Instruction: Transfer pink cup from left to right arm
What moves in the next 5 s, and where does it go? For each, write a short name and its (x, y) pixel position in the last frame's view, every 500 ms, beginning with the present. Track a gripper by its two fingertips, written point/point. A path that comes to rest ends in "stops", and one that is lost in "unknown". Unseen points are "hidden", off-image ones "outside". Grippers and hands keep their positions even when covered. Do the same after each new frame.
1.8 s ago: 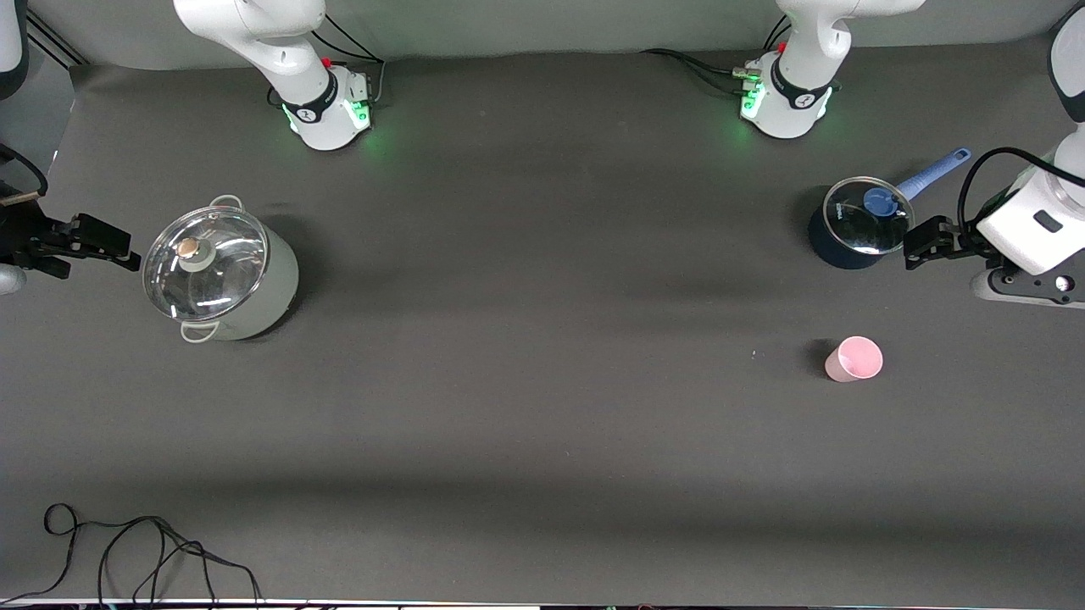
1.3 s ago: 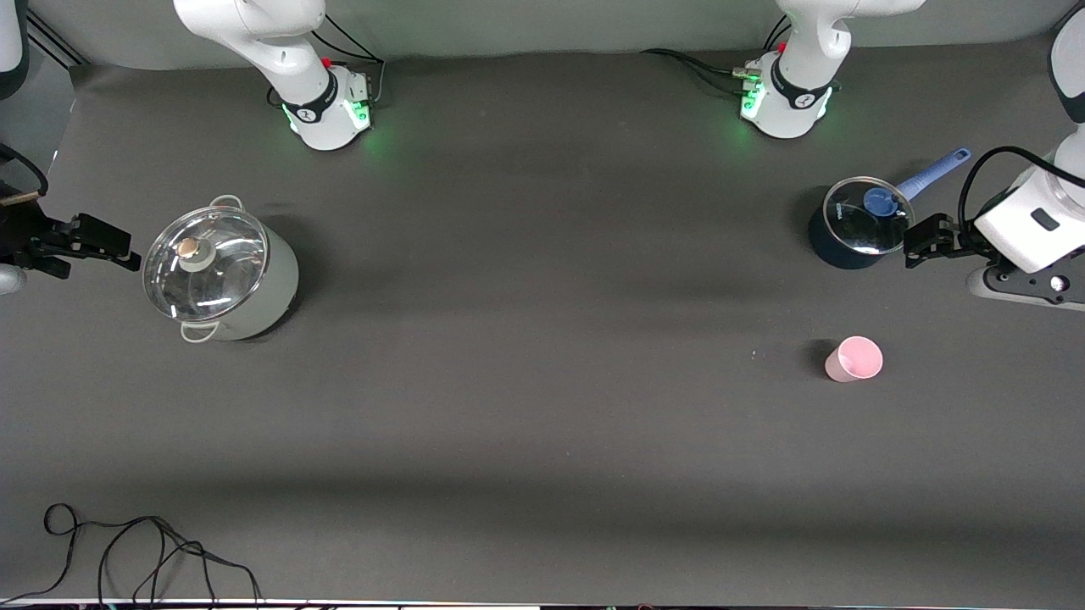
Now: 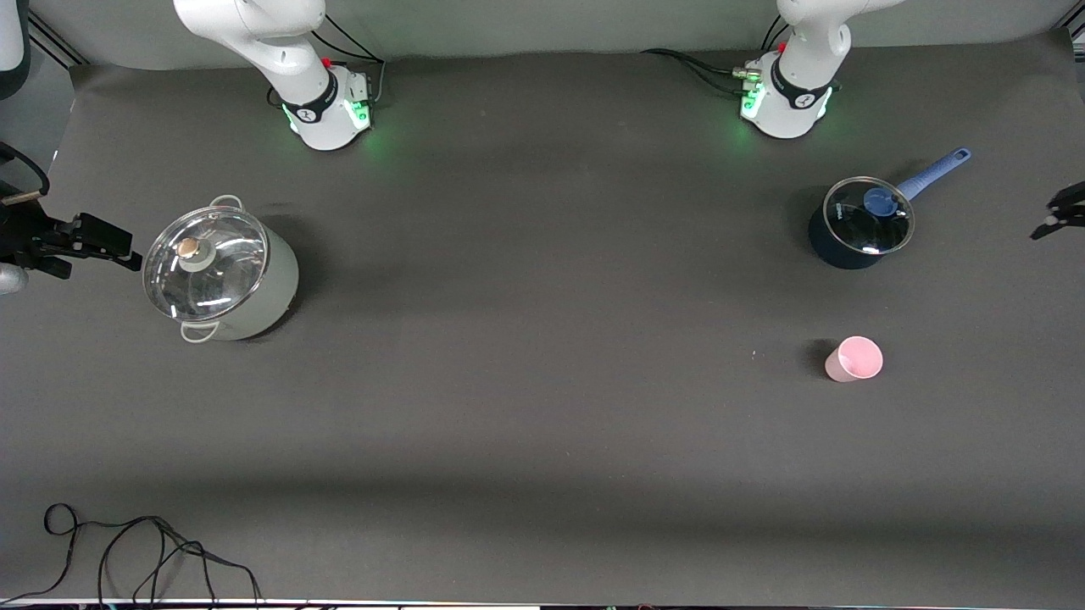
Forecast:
pink cup: (854, 359) (854, 359) (854, 359) (854, 359) (854, 359) (854, 359) (852, 362) (848, 367) (844, 370) (836, 378) (820, 393)
robot's left gripper: (1037, 237)/outside (1076, 248)/outside (1033, 289)/(1058, 343) (954, 319)/(972, 367) (904, 331)/(921, 376) (872, 340)/(888, 383) (849, 351)/(864, 394) (838, 353)/(853, 397) (831, 357)/(846, 400) (823, 365)/(834, 397) (804, 378)/(816, 411)

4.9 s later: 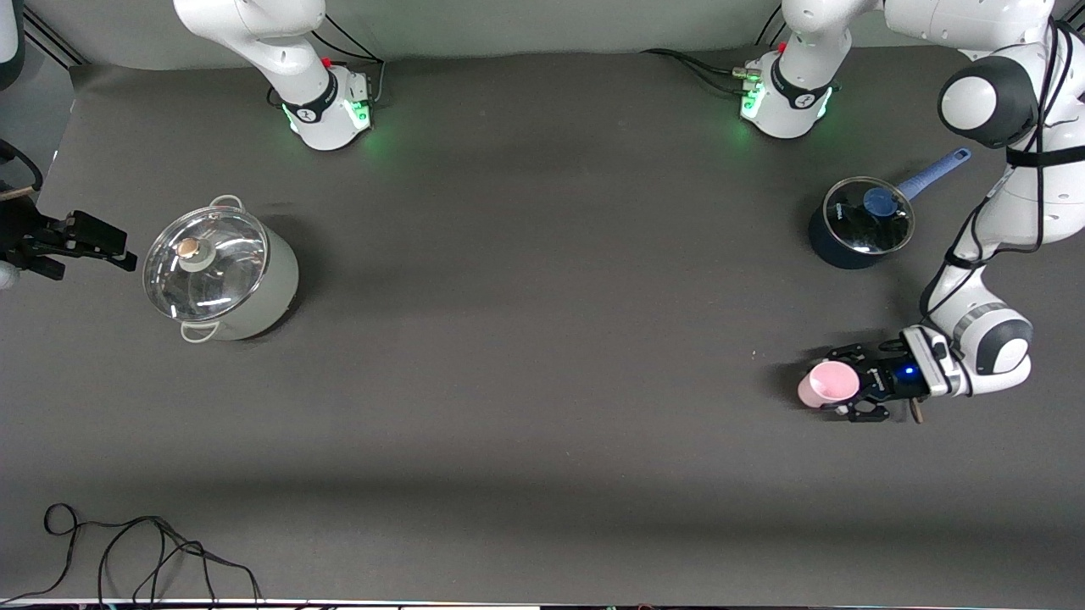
pink cup: (829, 385) (780, 431) (700, 453) (622, 476) (532, 427) (441, 366) (413, 348) stops
robot's left gripper: (811, 373)/(823, 406) (757, 420)/(771, 458) (671, 461)/(690, 505) (596, 459)/(621, 503) (509, 416)/(543, 457) (420, 356)/(453, 395) (396, 344)/(428, 379) stops
robot's right gripper: (65, 273)/(131, 265) (65, 273)/(131, 266) (68, 260)/(124, 278) (94, 247)/(124, 291) (104, 246)/(132, 290) (131, 246)/(156, 289) (205, 261)/(237, 307) (276, 269)/(317, 312) (318, 261)/(365, 300) (338, 288)/(386, 327) (343, 307)/(390, 346)

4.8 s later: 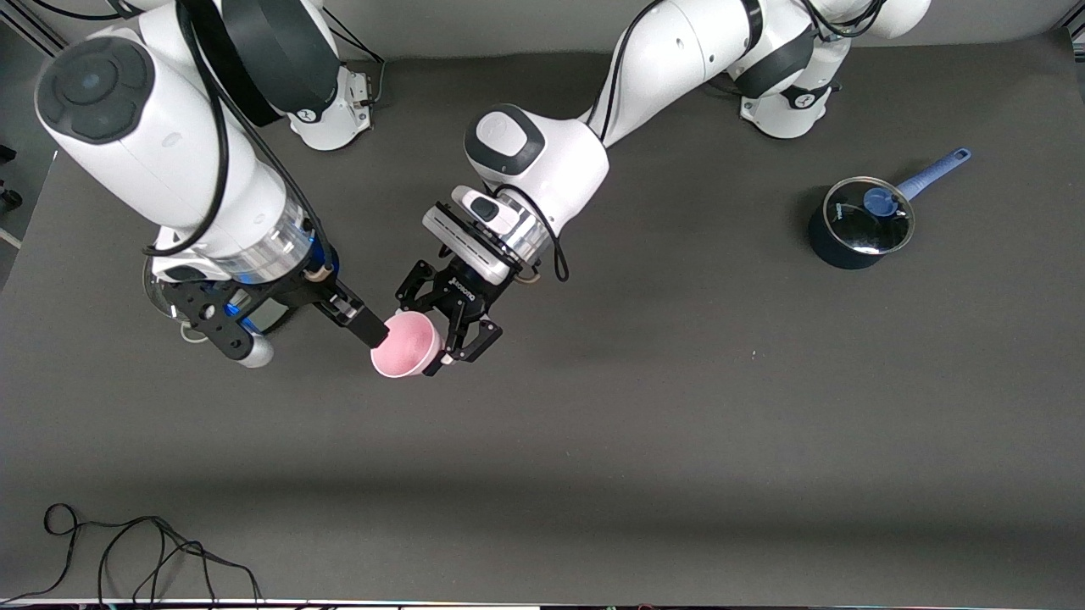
pink cup: (407, 344) (407, 344) (405, 343) (402, 342) (376, 365) (247, 407) (121, 422) (105, 407) (166, 413) (227, 420) (242, 418)
robot's left gripper: (390, 342)/(423, 375) (390, 342)/(423, 374) (388, 340)/(421, 373) (388, 339)/(420, 372) (388, 334)/(434, 379) (401, 358)/(448, 408) (503, 410)/(541, 477) (676, 359)/(698, 427) (840, 296)/(862, 361) (914, 253)/(959, 312) (940, 263)/(1008, 300)
robot's right gripper: (333, 300)/(379, 340) (359, 317)/(399, 350) (377, 332)/(385, 339) (381, 334)/(382, 336) (367, 350)/(369, 352) (229, 403)/(231, 404) (50, 410)/(52, 411) (74, 408)/(76, 409) (149, 437)/(151, 437) (207, 424)/(208, 424) (218, 422)/(219, 422)

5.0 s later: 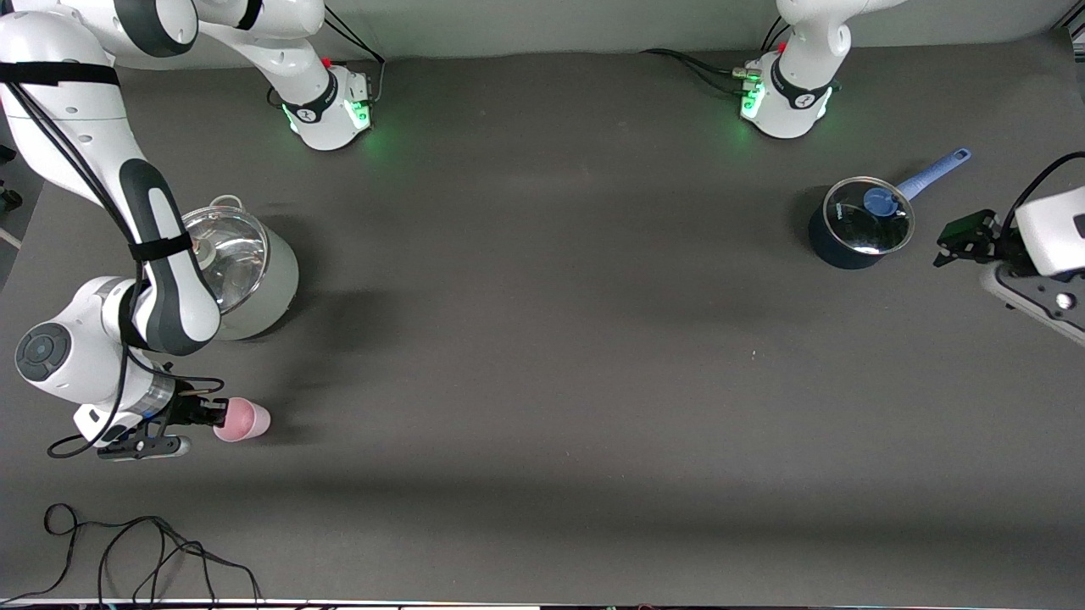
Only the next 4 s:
robot's left gripper: (940, 262)/(1007, 300) (916, 269)/(987, 276) (907, 270)/(975, 270) (896, 247)/(963, 247) (899, 252)/(966, 254) (903, 273)/(973, 277) (901, 285)/(971, 289) stops
robot's right gripper: (218, 422)/(219, 422) (217, 424)/(224, 424) (201, 424)/(235, 420) (185, 413)/(230, 404) (110, 381)/(163, 368) (53, 309)/(114, 300) (90, 283)/(152, 276) (91, 286)/(153, 280) (81, 286)/(144, 280)

